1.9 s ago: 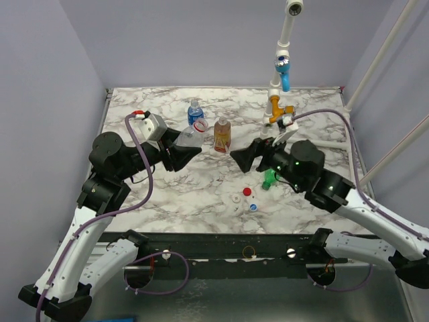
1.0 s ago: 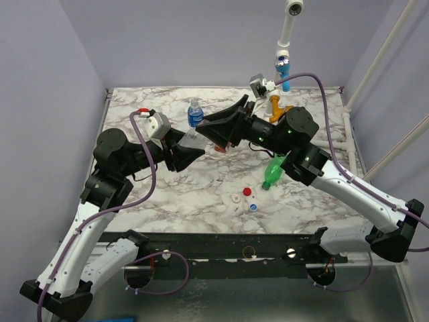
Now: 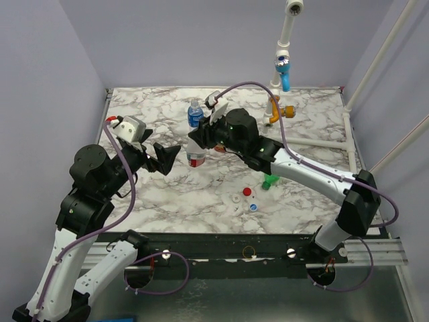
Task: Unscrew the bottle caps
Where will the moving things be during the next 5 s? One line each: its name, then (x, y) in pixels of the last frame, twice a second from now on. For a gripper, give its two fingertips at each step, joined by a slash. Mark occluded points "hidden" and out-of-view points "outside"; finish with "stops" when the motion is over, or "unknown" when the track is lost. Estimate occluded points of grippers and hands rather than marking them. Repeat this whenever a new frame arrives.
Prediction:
green plastic bottle: (276, 168) (276, 168) (276, 168) (276, 168) (276, 168) (273, 168) (272, 168) hidden (256, 166) (231, 167) (195, 154)
green bottle cap: (266, 186) (266, 186) (266, 186) (266, 186) hidden hidden hidden hidden (259, 193) (244, 193) (216, 176)
robot's left gripper: (155, 130)/(180, 145) (151, 135)/(177, 148) (152, 137)/(178, 150) (155, 137)/(180, 151) (158, 138)/(182, 152) (163, 138)/(186, 154) (166, 139)/(188, 155) (166, 139)/(188, 155) (168, 138)/(189, 160) (172, 132)/(187, 164) (182, 147)/(185, 170)
robot's right gripper: (190, 133)/(196, 129) (188, 139)/(194, 135) (189, 141)/(196, 136) (186, 142)/(201, 133) (200, 146)/(221, 135) (256, 186)/(280, 192) (265, 172)/(287, 179) (261, 168)/(279, 173) (257, 169)/(271, 171) (226, 179)/(236, 173) (190, 164)/(199, 157)

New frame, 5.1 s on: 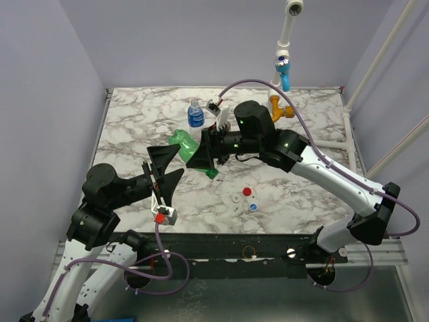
green plastic bottle: (190, 152) (181, 160) (180, 159) (177, 150) (174, 138) (174, 133) (178, 138) (183, 140) (186, 147) (189, 156) (191, 160)
green bottle cap: (212, 173) (206, 180) (205, 176) (200, 152) (192, 123) (186, 111) (184, 117) hidden hidden hidden (195, 133)
robot's left gripper: (182, 147)/(185, 169) (186, 146)/(187, 166) (186, 148)/(187, 161) (179, 137)/(185, 154) (177, 125)/(190, 139) (173, 122)/(192, 140) (185, 133)/(196, 146) (189, 134)/(200, 149) (185, 127)/(196, 141) (189, 130)/(199, 144) (202, 150)/(203, 168)
robot's right gripper: (188, 165)/(197, 158) (179, 177)/(187, 168) (177, 173)/(189, 160) (198, 135)/(218, 119) (181, 118)/(199, 107) (178, 111)/(183, 107) (179, 126)/(183, 120) (176, 121)/(188, 108) (177, 113)/(186, 107) (177, 116)/(182, 111) (184, 142)/(183, 132)

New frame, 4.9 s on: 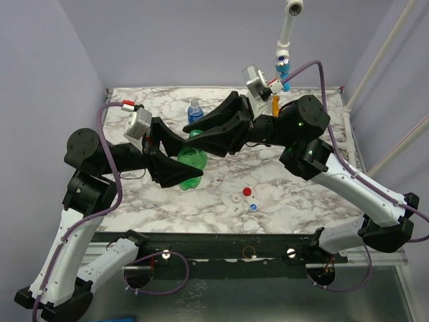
green plastic bottle: (192, 163) (188, 142) (182, 133) (187, 140) (192, 164) (191, 156) (191, 149) (192, 150) (192, 161) (188, 136) (186, 133)
green bottle cap: (196, 135) (190, 116) (184, 106) (189, 115) (195, 139) (193, 131) (191, 124) (193, 125) (197, 135) hidden (186, 107)
robot's left gripper: (202, 149)/(203, 167) (193, 130)/(202, 144) (182, 119)/(195, 131) (188, 126)/(199, 139) (203, 153)/(202, 172) (190, 127)/(200, 141) (183, 122)/(195, 134) (199, 140)/(204, 156) (203, 157)/(202, 175) (190, 123)/(200, 137) (186, 120)/(198, 133)
robot's right gripper: (184, 142)/(183, 131) (183, 100)/(198, 83) (175, 106)/(186, 100) (180, 115)/(185, 110) (189, 148)/(188, 134) (179, 104)/(197, 89) (180, 106)/(185, 102) (188, 126)/(190, 121) (193, 147)/(195, 118) (176, 107)/(195, 92) (180, 104)/(187, 99)

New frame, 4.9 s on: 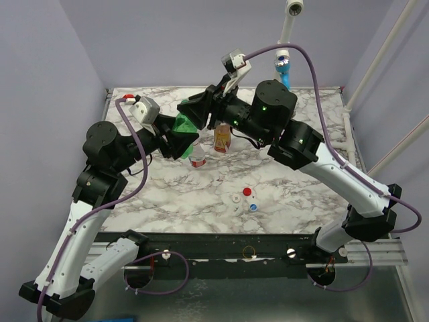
green plastic bottle: (184, 131) (189, 139) (192, 148) (188, 140) (184, 131) (188, 144) (193, 169) (193, 150) (187, 134) (187, 135) (189, 138)
green bottle cap: (186, 105) (188, 113) (192, 123) hidden hidden hidden (200, 150) (195, 126) hidden hidden hidden
robot's left gripper: (186, 120)/(198, 132) (192, 129)/(202, 142) (204, 155)/(203, 173) (189, 122)/(200, 135) (184, 119)/(196, 130) (185, 121)/(197, 132) (205, 161)/(203, 179) (201, 141)/(206, 156) (186, 122)/(198, 134) (184, 121)/(196, 132) (186, 124)/(198, 136)
robot's right gripper: (179, 105)/(189, 98) (181, 115)/(185, 108) (190, 142)/(191, 129) (184, 94)/(209, 77) (171, 103)/(187, 93) (173, 104)/(179, 100) (189, 153)/(188, 143) (187, 131)/(199, 102) (174, 103)/(193, 92) (175, 103)/(188, 96) (177, 107)/(183, 103)

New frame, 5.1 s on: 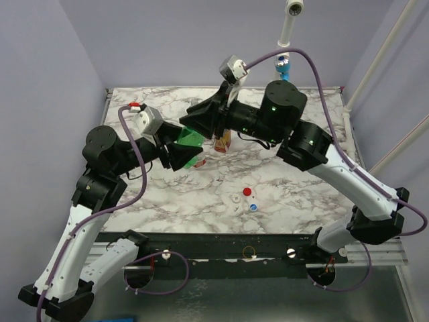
green plastic bottle: (190, 142) (197, 161) (193, 155) (192, 154) (191, 154) (191, 154) (192, 155) (193, 156) (202, 155) (222, 154) (224, 157)
green bottle cap: hidden (207, 139) hidden hidden hidden hidden (267, 201) stops
robot's left gripper: (193, 131)/(202, 145) (205, 155)/(207, 171) (197, 143)/(204, 158) (196, 144)/(203, 159) (195, 143)/(202, 159) (195, 144)/(202, 159) (196, 146)/(203, 161) (197, 146)/(204, 160) (196, 146)/(204, 161) (169, 141)/(191, 157) (161, 149)/(184, 161)
robot's right gripper: (181, 118)/(185, 112) (197, 143)/(198, 133) (216, 135)/(220, 129) (257, 179)/(263, 178) (263, 193)/(270, 194) (258, 189)/(272, 193) (232, 148)/(249, 139) (193, 137)/(204, 119) (192, 137)/(193, 133) (220, 137)/(225, 135) (220, 141)/(225, 139)

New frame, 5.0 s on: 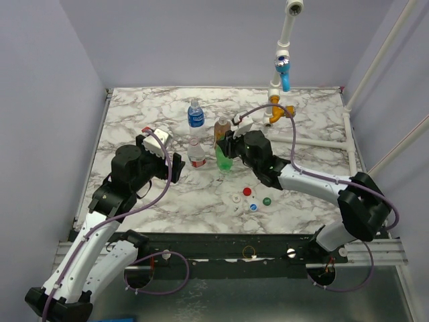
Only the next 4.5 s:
robot's left gripper: (162, 149)/(184, 162) (158, 149)/(182, 160) (159, 149)/(183, 160) (159, 149)/(183, 158) (139, 148)/(162, 149) (135, 148)/(157, 147) (139, 149)/(160, 148) (141, 153)/(161, 153) (139, 148)/(160, 148) (139, 148)/(160, 148)
robot's right gripper: (220, 140)/(225, 138) (220, 147)/(226, 145) (219, 149)/(234, 144) (227, 145)/(249, 138) (293, 139)/(315, 149) (321, 146)/(340, 159) (314, 144)/(336, 153) (307, 147)/(329, 153) stops

